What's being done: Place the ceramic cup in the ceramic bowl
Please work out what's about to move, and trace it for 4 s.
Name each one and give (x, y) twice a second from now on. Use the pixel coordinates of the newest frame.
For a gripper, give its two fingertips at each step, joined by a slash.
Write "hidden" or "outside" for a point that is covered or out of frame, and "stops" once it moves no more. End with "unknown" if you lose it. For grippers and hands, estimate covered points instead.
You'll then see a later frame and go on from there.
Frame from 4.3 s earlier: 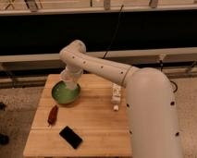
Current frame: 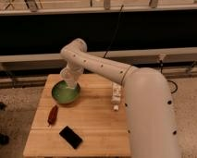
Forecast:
translucent white cup: (69, 78) (69, 79) (67, 82) (66, 84) (66, 86) (67, 87) stops
robot's right gripper: (77, 82)/(74, 82) (78, 83)/(74, 82) (74, 86)/(72, 86) (77, 89)/(66, 86) (81, 90)/(63, 85) (81, 90)/(63, 85) (82, 87)/(63, 81) (87, 81)/(67, 74) (87, 79)/(68, 72)

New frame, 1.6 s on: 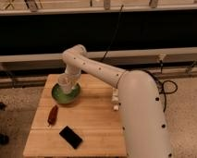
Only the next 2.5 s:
robot's right gripper: (77, 89)/(66, 86) (81, 90)/(62, 85) (81, 90)/(63, 85) (83, 85)/(64, 79) (87, 81)/(68, 74) (87, 81)/(68, 74)

